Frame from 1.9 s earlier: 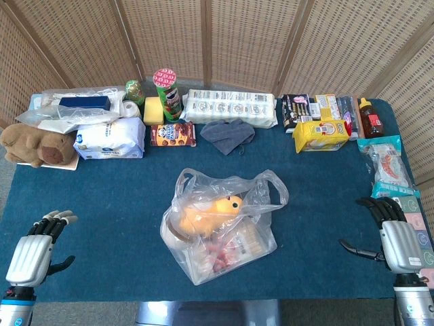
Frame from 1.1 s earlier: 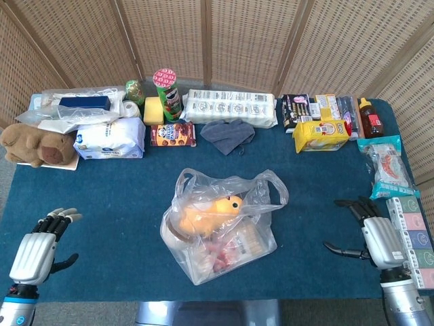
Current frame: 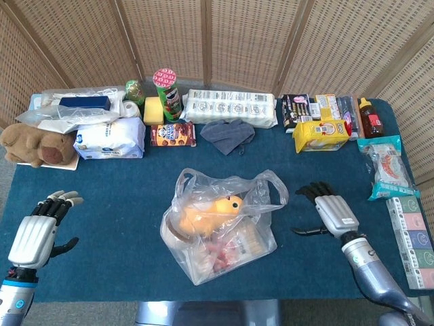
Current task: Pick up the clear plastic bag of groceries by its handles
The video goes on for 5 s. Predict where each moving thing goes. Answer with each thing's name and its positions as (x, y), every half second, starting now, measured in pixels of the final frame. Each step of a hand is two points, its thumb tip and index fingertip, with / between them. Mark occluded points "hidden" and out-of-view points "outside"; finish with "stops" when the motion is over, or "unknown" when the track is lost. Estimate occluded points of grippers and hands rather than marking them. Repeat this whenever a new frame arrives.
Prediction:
left robot hand: (78, 239)/(83, 200) (81, 236)/(87, 198) (83, 245)/(92, 206) (82, 248)/(90, 210) (82, 247)/(89, 210) (83, 248)/(90, 210) (84, 250)/(93, 212) (94, 241)/(104, 204) (111, 223)/(126, 187) (146, 204)/(168, 173) (162, 192)/(186, 160)
right robot hand: (292, 229)/(296, 192) (267, 234)/(275, 196) (251, 228)/(257, 196) (247, 216)/(244, 193) (250, 198)/(241, 190) (267, 178)/(245, 184) (272, 180)/(245, 180) (280, 180)/(249, 179) (281, 184)/(254, 181) (282, 185)/(255, 182) (285, 185)/(258, 183)

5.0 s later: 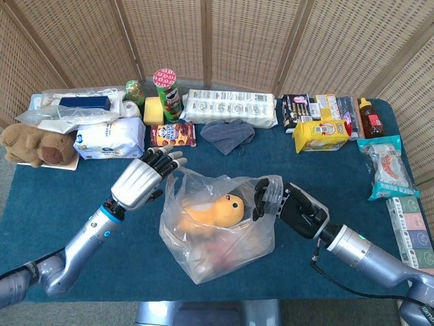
left robot hand: (162, 192)/(186, 160) (185, 180)/(196, 171) (191, 178)/(203, 168) (205, 184)/(219, 174) (212, 185)/(227, 175) (219, 185)/(234, 174) (226, 186)/(242, 175) (231, 187)/(247, 175) (232, 186)/(249, 172) (231, 185)/(248, 172) (223, 185)/(246, 163)
right robot hand: (285, 185)/(258, 183) (282, 191)/(253, 190) (273, 196)/(237, 200) (267, 197)/(229, 191) (264, 196)/(222, 186) (257, 198)/(215, 189) (250, 199)/(207, 195) (247, 199)/(202, 204) (248, 199)/(202, 208) (249, 199)/(206, 209) (251, 196)/(207, 208)

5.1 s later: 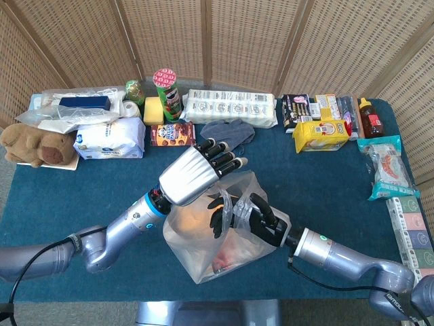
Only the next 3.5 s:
clear plastic bag of groceries: (218, 225) (218, 224) (218, 224) (218, 224) (219, 223) (225, 217) (241, 201) (267, 180)
left robot hand: (222, 185)/(246, 161) (212, 183)/(248, 149) (200, 188)/(235, 155) (183, 191)/(210, 154) (147, 189)/(157, 144) (107, 203)/(106, 156) (68, 240)/(61, 194) (51, 264)/(41, 217)
right robot hand: (252, 195)/(207, 207) (256, 187)/(207, 196) (258, 183)/(209, 194) (260, 180)/(215, 192) (261, 178)/(219, 189) (259, 176)/(237, 180) (266, 169)/(256, 162) (285, 147)/(267, 137)

